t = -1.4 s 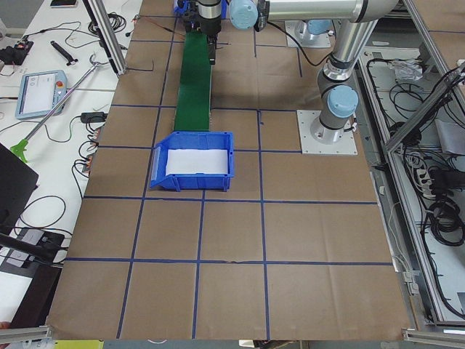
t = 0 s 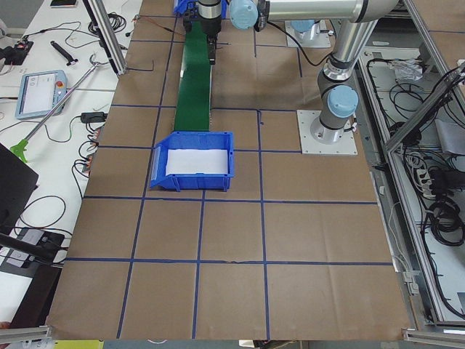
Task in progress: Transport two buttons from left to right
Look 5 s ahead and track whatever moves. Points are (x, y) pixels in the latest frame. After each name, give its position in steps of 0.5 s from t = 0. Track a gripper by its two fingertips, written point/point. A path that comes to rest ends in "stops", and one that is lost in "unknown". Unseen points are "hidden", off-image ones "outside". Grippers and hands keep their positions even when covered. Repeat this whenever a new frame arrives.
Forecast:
robot's right gripper: outside outside (198, 2)/outside (197, 4)/outside outside outside outside outside outside stops

